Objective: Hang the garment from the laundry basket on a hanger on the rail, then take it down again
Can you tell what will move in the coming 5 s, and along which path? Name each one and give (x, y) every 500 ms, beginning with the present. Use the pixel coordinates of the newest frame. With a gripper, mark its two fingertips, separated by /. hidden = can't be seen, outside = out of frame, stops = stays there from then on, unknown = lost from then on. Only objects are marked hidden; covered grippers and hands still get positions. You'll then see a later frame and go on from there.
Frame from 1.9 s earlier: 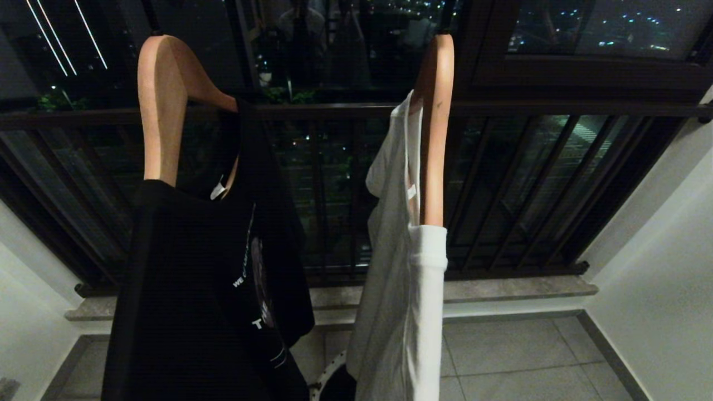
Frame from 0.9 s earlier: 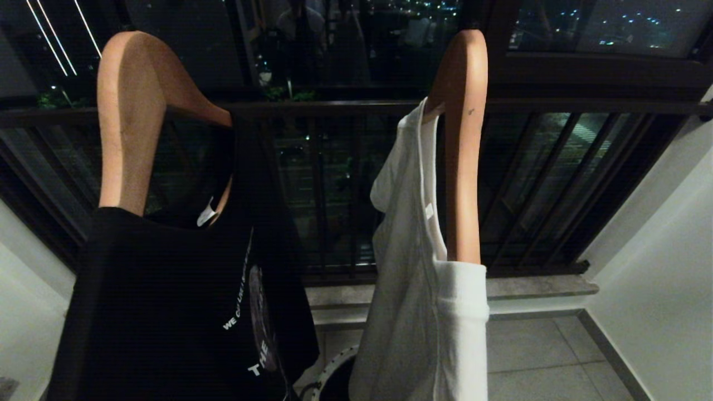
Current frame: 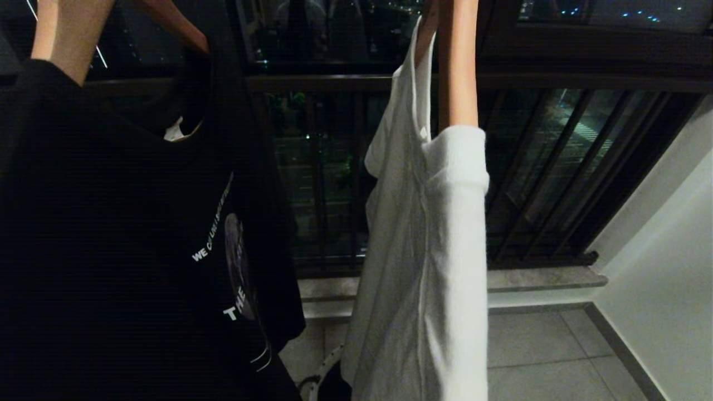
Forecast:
white T-shirt: (423, 243) (425, 237) (434, 237) (455, 246) (460, 251) (441, 242) (408, 252) (402, 261) (405, 267) (411, 271) (404, 269)
wooden hanger: (450, 53) (451, 45) (461, 42) (482, 47) (487, 51) (464, 44) (426, 62) (416, 80) (419, 96) (423, 98) (416, 97)

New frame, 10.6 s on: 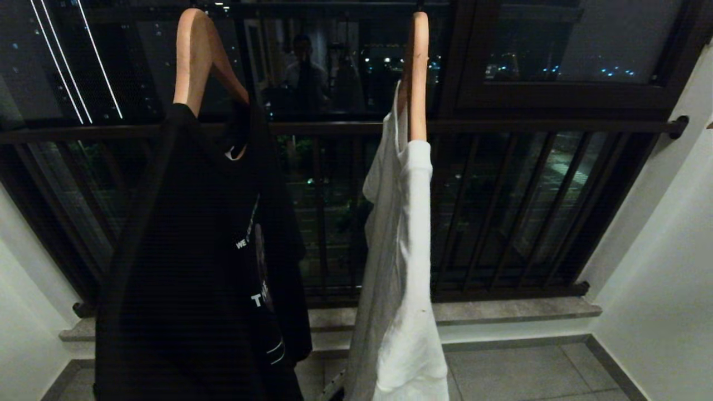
black gripper with white-taped fingertips: outside outside (617, 57)/(610, 67) (511, 48)/(501, 60) (493, 60)/(471, 76) (474, 73)/(441, 92) (446, 80)/(412, 102) (404, 78)/(383, 103) (361, 77)/(354, 104) (359, 76)/(355, 98) (356, 76)/(356, 92)

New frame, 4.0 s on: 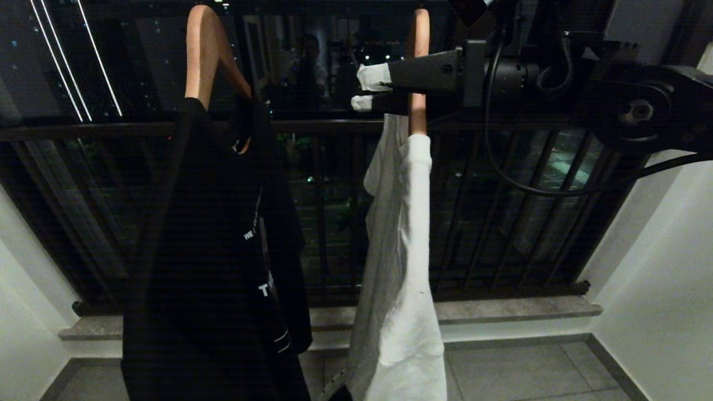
white T-shirt: (400, 267) (399, 266) (398, 265) (400, 263) (410, 258) (420, 244) (465, 254) (545, 256) (569, 278) (573, 315) (563, 329)
wooden hanger: (414, 94) (417, 93) (419, 92) (423, 89) (432, 79) (445, 67) (500, 62) (620, 87) (675, 149) (685, 223) (666, 254)
black gripper with white-taped fingertips: (361, 77)/(354, 104) (359, 76)/(355, 98) (356, 76)/(356, 92) (356, 73)/(358, 86) (362, 57)/(363, 74) (366, 37)/(366, 62) (414, 19)/(404, 54) (526, 43)/(487, 80) (622, 158)/(569, 168) (608, 260)/(573, 251) (586, 290)/(560, 277)

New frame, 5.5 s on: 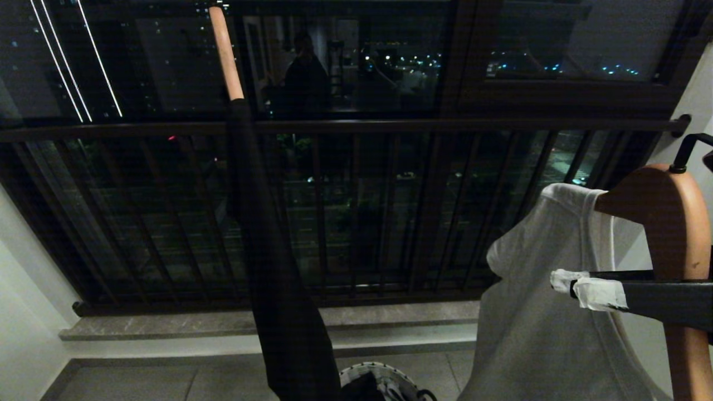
white T-shirt: (559, 332) (559, 331) (557, 326) (557, 324) (561, 325) (564, 325) (566, 324) (568, 323) (573, 318) (579, 312) (589, 312)
wooden hanger: (657, 261) (656, 258) (656, 251) (655, 246) (660, 249) (662, 251) (663, 251) (664, 252) (673, 241) (679, 232) (701, 239)
black gripper with white-taped fingertips: (575, 292)/(553, 280) (573, 288)/(550, 277) (574, 280)/(550, 270) (572, 275)/(549, 266) (578, 278)/(556, 268) (580, 278)/(558, 268) (580, 276)/(559, 266) (579, 273)/(559, 264) (586, 264)/(564, 255) (591, 253)/(570, 245) (623, 267)/(593, 258)

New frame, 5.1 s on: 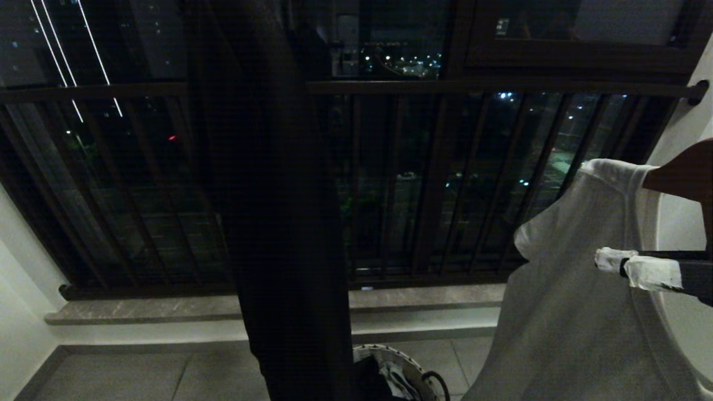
white T-shirt: (590, 312) (608, 301) (621, 292) (628, 285) (632, 281) (633, 277) (611, 277) (557, 278) (507, 290) (465, 335) (423, 379)
wooden hanger: (704, 239) (707, 194) (709, 167) hidden hidden hidden hidden hidden (559, 167) hidden hidden
black gripper with white-taped fingertips: (627, 270)/(596, 260) (674, 265)/(637, 254) (705, 258)/(670, 247) (712, 249)/(692, 238) (712, 243)/(705, 232) (712, 236)/(708, 224) (671, 220)/(664, 210) (566, 194)/(560, 188) (476, 178)/(470, 174) (426, 188)/(422, 184) (377, 198)/(373, 194)

